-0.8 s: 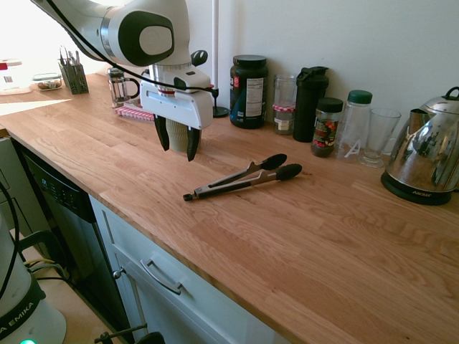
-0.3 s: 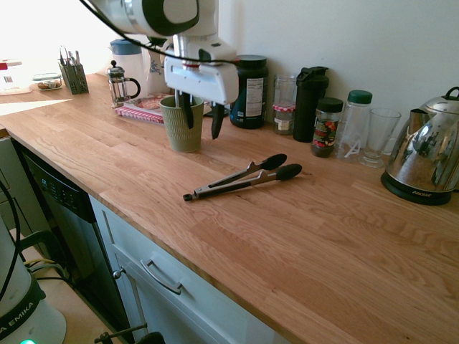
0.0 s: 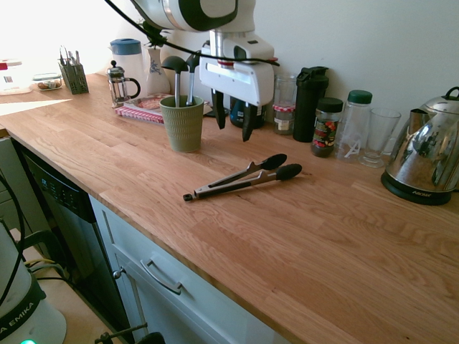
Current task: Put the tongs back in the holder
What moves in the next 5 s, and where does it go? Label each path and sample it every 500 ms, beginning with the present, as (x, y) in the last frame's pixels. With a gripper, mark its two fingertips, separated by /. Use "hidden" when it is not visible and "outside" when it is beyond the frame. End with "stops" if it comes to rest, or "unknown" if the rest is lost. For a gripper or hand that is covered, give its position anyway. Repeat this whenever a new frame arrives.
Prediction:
metal tongs with black tips: (248, 177) (248, 177) (248, 177) (248, 177) (247, 176) (253, 168) (262, 107) (229, 33) (213, 40) (202, 68) (192, 87)
gripper: (245, 136)/(223, 125) (263, 163)/(241, 150) (264, 167)/(243, 154) (261, 169)/(246, 159) (258, 171)/(250, 166) (258, 162)/(258, 162) (263, 96)/(263, 96) (229, 4)/(229, 4) (190, 13)/(190, 13) (192, 50)/(192, 50) (186, 70)/(186, 70)

